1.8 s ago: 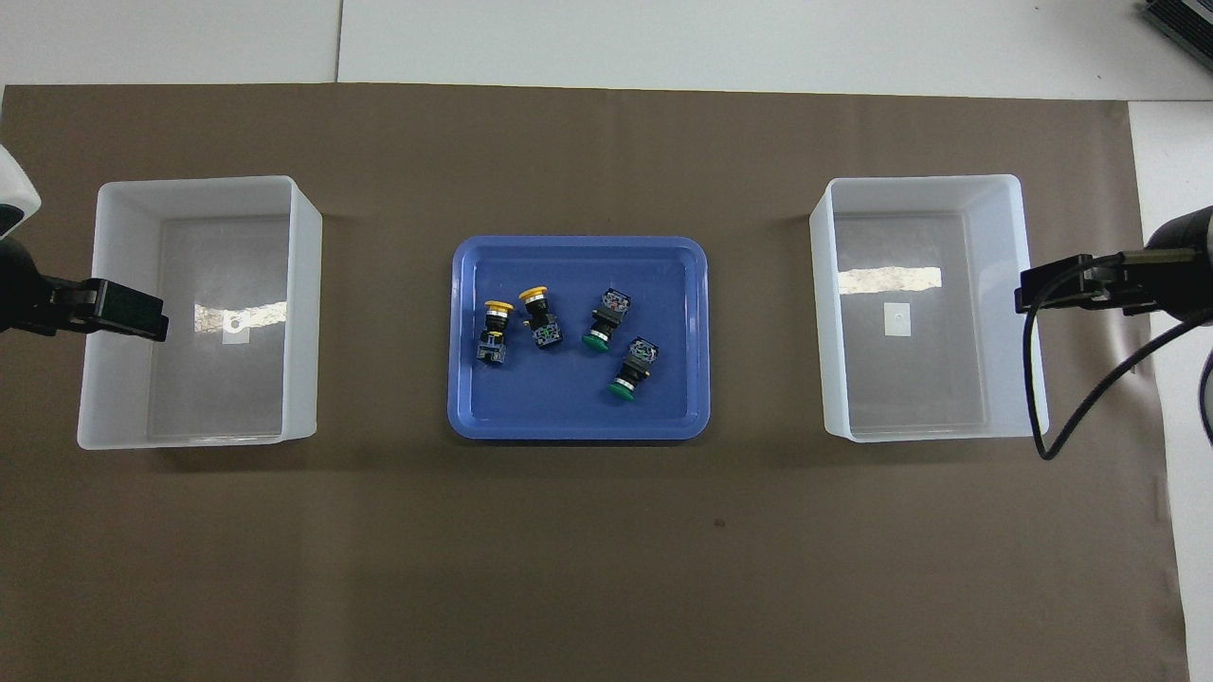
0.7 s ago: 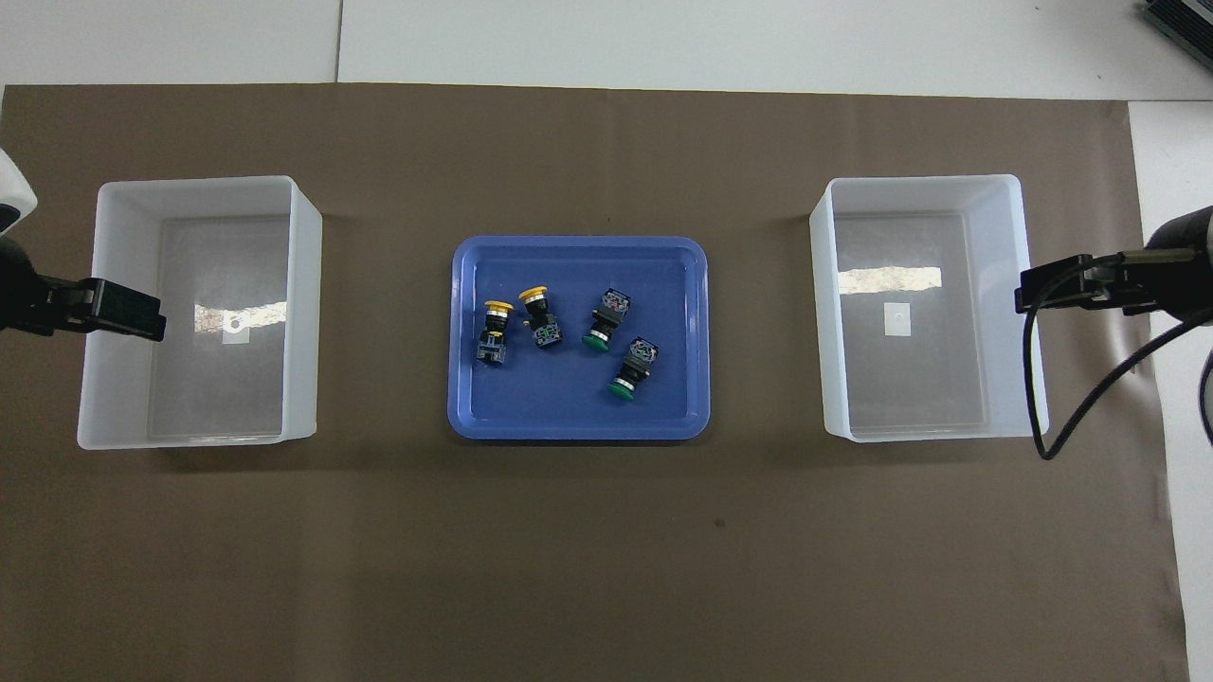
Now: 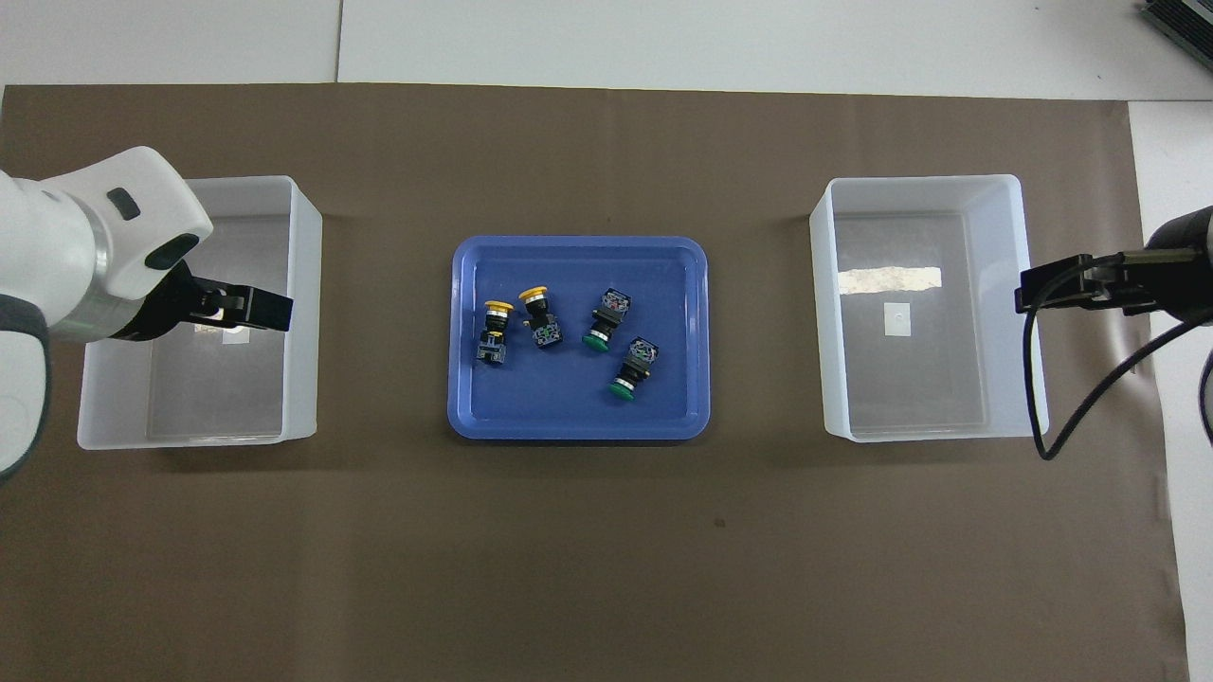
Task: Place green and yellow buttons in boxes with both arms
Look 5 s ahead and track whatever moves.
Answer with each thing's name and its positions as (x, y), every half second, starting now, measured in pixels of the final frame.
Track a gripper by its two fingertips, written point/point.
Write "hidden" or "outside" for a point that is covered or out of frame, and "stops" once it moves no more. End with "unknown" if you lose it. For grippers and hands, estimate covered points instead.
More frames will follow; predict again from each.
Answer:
yellow button: (495, 332) (495, 332) (495, 332) hidden hidden hidden (455, 315) (378, 283) (271, 249) (205, 227) (224, 231)
robot's left gripper: (280, 315)/(184, 305) (419, 333)/(336, 333) (467, 334)/(399, 339) (508, 344)/(445, 348) (527, 350)/(467, 353) (499, 355)/(475, 354) (456, 330)/(430, 331) (341, 286)/(313, 289) (213, 261)/(185, 262) (226, 257)/(200, 257) (241, 258)/(216, 258)
robot's right gripper: (1126, 301)/(1024, 300) (1131, 301)/(1029, 299) (1136, 300)/(1032, 298) (1137, 301)/(1034, 301) (1137, 302)/(1034, 303) (1137, 305)/(1033, 305) (1134, 306)/(1030, 307) (981, 291)/(888, 275) (758, 303)/(683, 282) (696, 343)/(628, 329) (689, 360)/(623, 349)

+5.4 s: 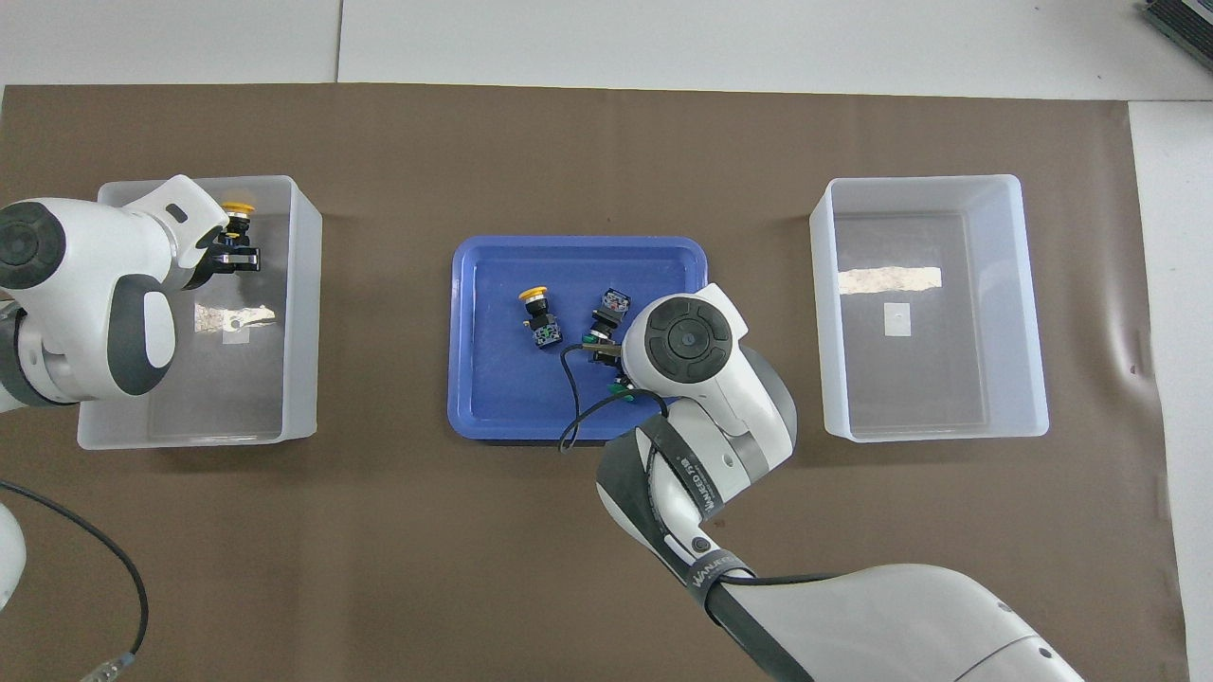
yellow button: (540, 316) (540, 316) (540, 316) (540, 316) (540, 316) (540, 316) (540, 316) hidden (521, 313) (372, 283) (201, 234)
green button: (633, 369) (633, 369) (652, 356) (779, 318) (946, 294) (935, 302) (919, 304) (914, 303) hidden (914, 303) (914, 303)
robot's left gripper: (246, 258)/(222, 258) (262, 247)/(196, 246) (221, 241)/(142, 240) (321, 252)/(243, 262) (447, 288)/(374, 303) (537, 315)/(470, 332) (568, 315)/(505, 330) (559, 330)/(528, 337) (526, 330)/(497, 336) (382, 304)/(348, 306) (223, 261)/(189, 257)
robot's right gripper: (681, 367)/(617, 356) (671, 364)/(629, 357) (680, 343)/(650, 336) (862, 279)/(826, 270) (981, 282)/(948, 276) (953, 293)/(924, 288) (959, 295)/(903, 284) (954, 269)/(884, 255) (855, 271)/(782, 253) (701, 303)/(634, 284) (660, 321)/(596, 307)

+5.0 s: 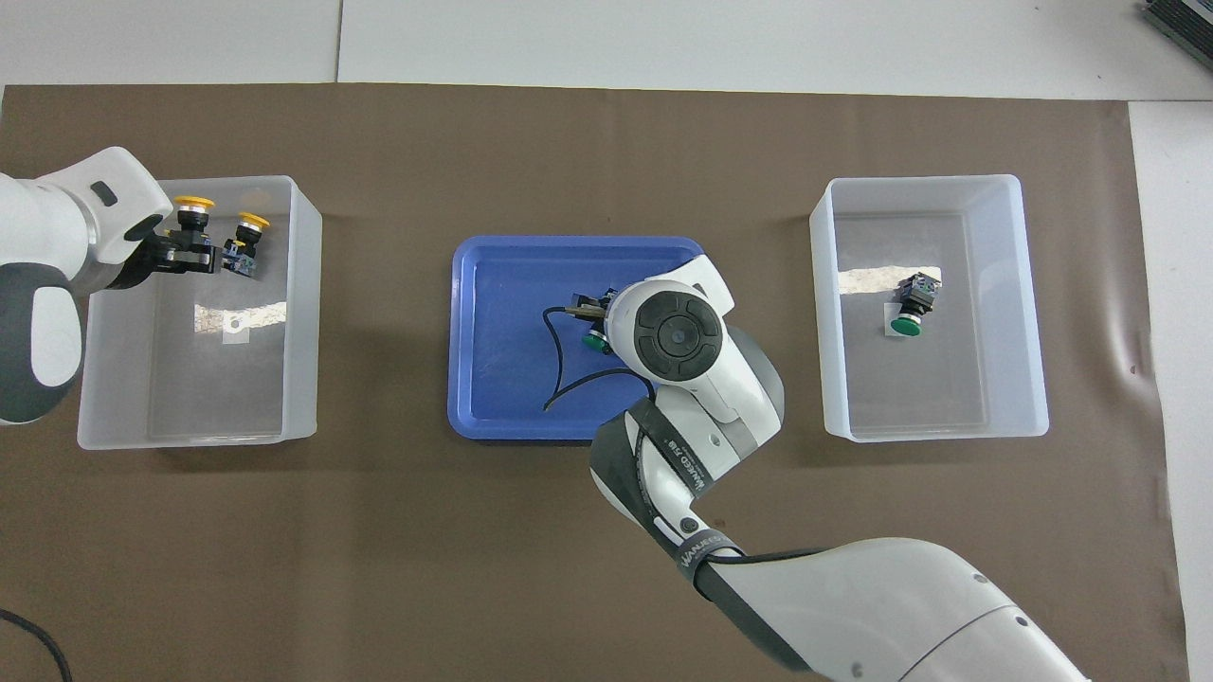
green button: (606, 320) (606, 320) (617, 311) (709, 272) (876, 294) (908, 325) (907, 353) (889, 364) stops
robot's left gripper: (214, 258)/(179, 255) (187, 260)/(153, 253) (208, 251)/(177, 243) (208, 250)/(178, 242) (225, 254)/(161, 236) (217, 258)/(146, 239) (180, 287)/(100, 269) (229, 301)/(141, 302) (188, 279)/(87, 280) (174, 291)/(72, 281) (146, 314)/(45, 304)
robot's right gripper: (661, 321)/(597, 307) (648, 318)/(586, 305) (631, 312)/(601, 304) (725, 265)/(691, 255) (910, 269)/(873, 266) (914, 333)/(881, 331) (919, 342)/(887, 340) (941, 322)/(873, 316) (1004, 279)/(925, 271) (1125, 289)/(1026, 278) (1178, 305)/(1070, 298)

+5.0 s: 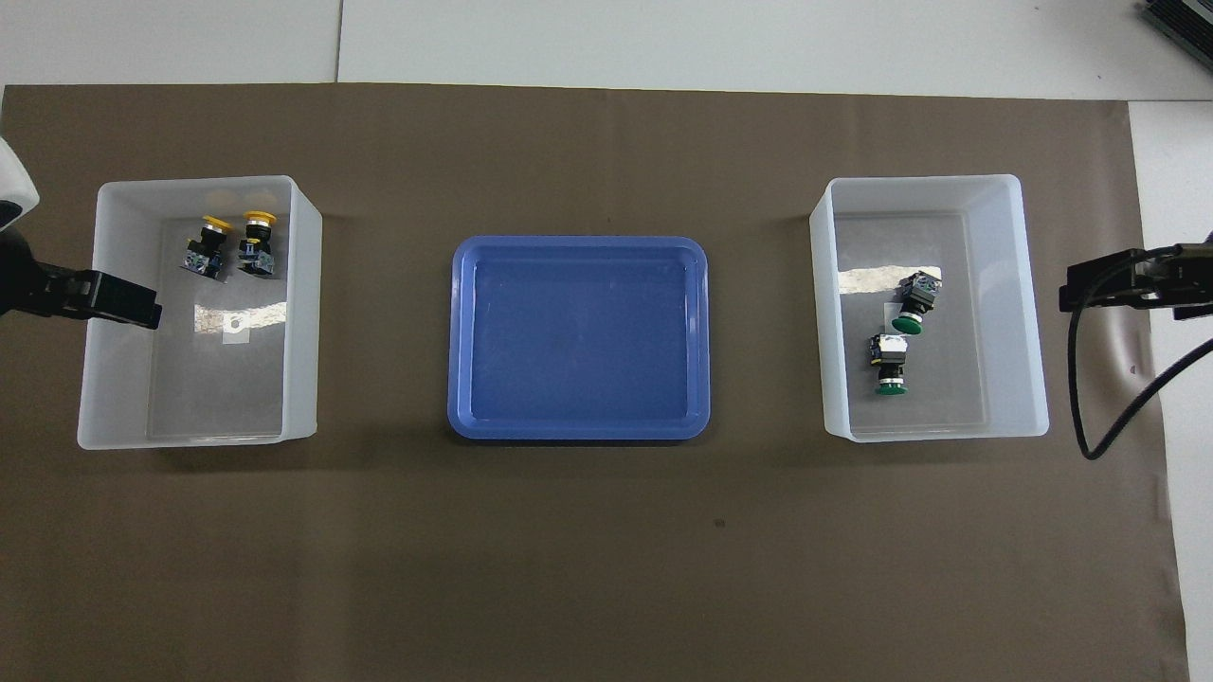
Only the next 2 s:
robot's right gripper: (1178, 305)/(1069, 298) (1172, 305)/(1064, 299) (1170, 322)/(1062, 319) stops

